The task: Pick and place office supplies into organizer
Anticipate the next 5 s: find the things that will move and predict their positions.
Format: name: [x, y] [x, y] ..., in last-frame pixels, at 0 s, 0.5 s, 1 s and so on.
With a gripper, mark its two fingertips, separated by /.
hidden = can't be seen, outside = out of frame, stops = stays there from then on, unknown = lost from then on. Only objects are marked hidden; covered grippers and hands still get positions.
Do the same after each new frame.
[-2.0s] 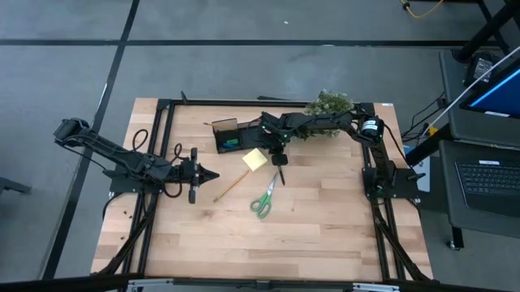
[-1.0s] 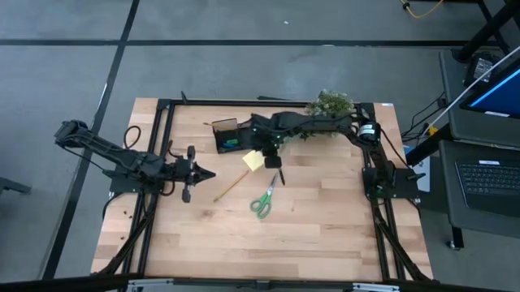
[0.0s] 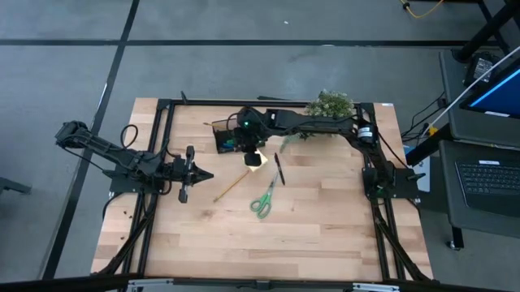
robot's left gripper: [214, 176]/[214, 176] [214, 176]/[214, 177] [214, 177]/[214, 177] [214, 177]/[214, 177] [214, 177]/[214, 177] [214, 177]/[214, 177] [213, 180]/[213, 180] [213, 180]/[213, 180] [209, 190]/[209, 190] stops
robot's right gripper: [236, 151]/[236, 148] [231, 143]/[231, 140] [225, 146]/[225, 143] [226, 145]/[226, 142] [228, 143]/[228, 140] [228, 144]/[229, 139] [232, 147]/[232, 146] [259, 160]/[259, 160] [261, 175]/[261, 175] [264, 174]/[264, 174] [256, 168]/[256, 167]

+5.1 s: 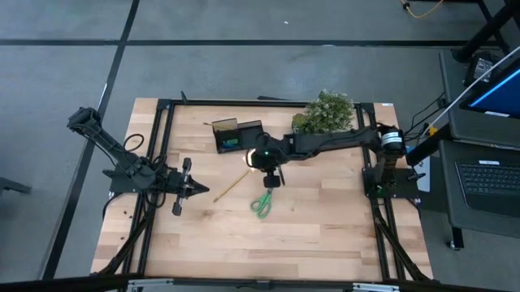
robot's right gripper: [255, 168]/[255, 168] [263, 177]/[261, 171] [260, 175]/[257, 166] [261, 170]/[258, 161] [261, 170]/[258, 161] [262, 171]/[258, 162] [261, 171]/[258, 162] [260, 170]/[259, 167] [260, 170]/[260, 169] [259, 168]/[259, 168] [252, 163]/[252, 163]

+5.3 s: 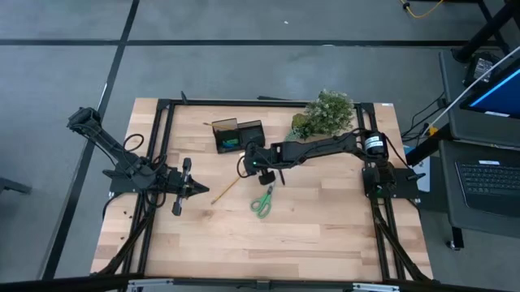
yellow sticky note pad: [251, 161] [250, 160] [250, 160] [250, 160] [251, 157] [251, 155] [250, 154] stops
robot's right gripper: [252, 158]/[252, 158] [254, 166]/[253, 163] [256, 174]/[253, 165] [255, 171]/[253, 162] [253, 165]/[251, 156] [252, 167]/[250, 159] [253, 161]/[252, 153] [252, 164]/[251, 155] [252, 161]/[251, 153] stops

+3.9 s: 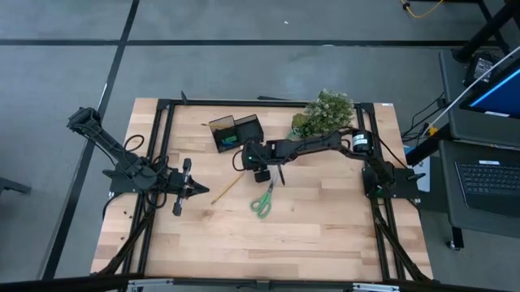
yellow sticky note pad: [250, 153] [250, 152] [250, 151] [251, 151] [254, 150] [255, 147] [253, 137] [250, 128] [248, 124] [246, 126] [246, 129]
robot's right gripper: [252, 161]/[251, 153] [253, 162]/[252, 155] [254, 160]/[254, 160] [254, 161]/[254, 161] [257, 162]/[257, 162] [256, 155]/[256, 155] [255, 142]/[255, 142] [253, 131]/[253, 131] [251, 127]/[251, 127] [249, 125]/[249, 125] [250, 130]/[250, 130]

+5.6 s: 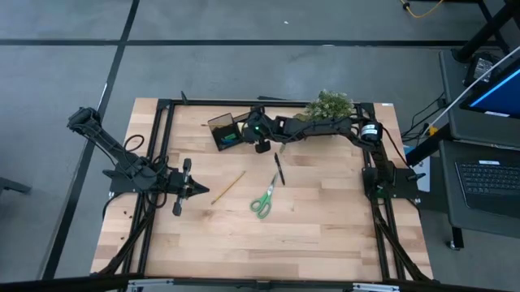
robot's right gripper: [250, 126]/[250, 126] [246, 136]/[246, 136] [249, 143]/[249, 143] [250, 138]/[250, 138] [248, 132]/[248, 132] [249, 134]/[249, 134] [267, 137]/[267, 137] [276, 146]/[276, 146] [279, 161]/[279, 161] [282, 173]/[283, 171] [280, 175]/[284, 170]

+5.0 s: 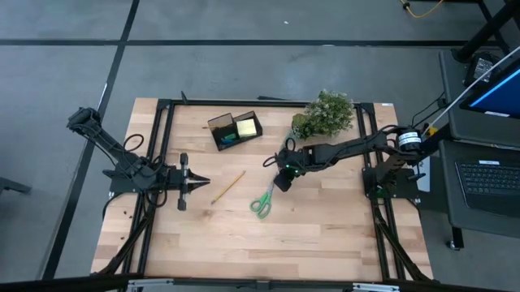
black pen: [279, 169] [279, 169] [279, 169] [278, 167] [281, 166] [271, 158] [266, 161] [262, 164] [262, 167] stops
robot's left gripper: [210, 181]/[210, 182] [210, 179]/[210, 180] [210, 178]/[210, 180] [210, 178]/[210, 180] [210, 179]/[210, 179] [210, 177]/[210, 179] [214, 170]/[214, 177] [226, 165]/[226, 174] [225, 168]/[224, 178] [218, 166]/[219, 175] [192, 169]/[194, 177]
robot's right gripper: [280, 175]/[284, 170] [279, 176]/[283, 172] [283, 175]/[286, 170] [287, 170]/[287, 169] [286, 168]/[287, 167] [278, 162]/[278, 161] [255, 163]/[255, 161] [254, 165]/[254, 165] [254, 168]/[254, 168] stops

